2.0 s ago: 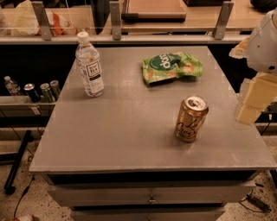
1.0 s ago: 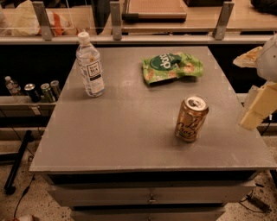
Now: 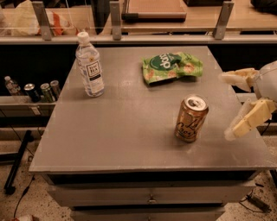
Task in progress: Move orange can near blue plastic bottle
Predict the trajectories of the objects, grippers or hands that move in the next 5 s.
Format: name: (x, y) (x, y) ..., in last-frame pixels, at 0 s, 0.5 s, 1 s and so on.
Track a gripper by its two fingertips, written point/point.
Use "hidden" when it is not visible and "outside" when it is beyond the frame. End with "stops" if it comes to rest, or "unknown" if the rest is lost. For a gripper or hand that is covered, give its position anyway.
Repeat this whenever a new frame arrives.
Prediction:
orange soda can: (191, 119) (191, 119) (191, 119) (191, 119) (191, 119) (191, 119) (191, 119) (191, 119) (191, 119) (191, 117) (188, 110)
white robot gripper with yellow fingers: (219, 77)/(228, 137) (217, 77)/(225, 136) (213, 80)/(221, 137) (205, 84)/(214, 140) (197, 87)/(209, 142) (192, 88)/(206, 144) (188, 89)/(204, 145) (190, 94)/(201, 142) (195, 104)/(190, 131) (194, 105)/(189, 129) (191, 98)/(185, 122)

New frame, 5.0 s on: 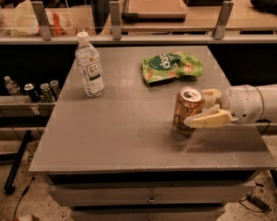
orange soda can: (188, 110) (188, 102) (174, 95) (153, 86) (129, 81) (119, 78) (113, 75) (111, 76) (110, 78) (109, 80) (108, 82)
white robot gripper with yellow fingers: (191, 98)/(185, 122) (190, 88)/(185, 114) (177, 81)/(170, 107) (156, 72)/(148, 96) (132, 70)/(124, 89) (121, 68)/(112, 85) (115, 66)/(105, 82) (113, 67)/(103, 83) (111, 68)/(102, 85) (110, 70)/(101, 86) (109, 71)/(100, 87)

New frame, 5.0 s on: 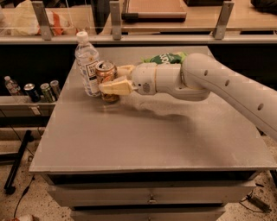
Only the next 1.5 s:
white robot gripper with yellow fingers: (109, 71)/(100, 87) (109, 73)/(100, 89) (117, 68)/(103, 95) (126, 63)/(106, 101)

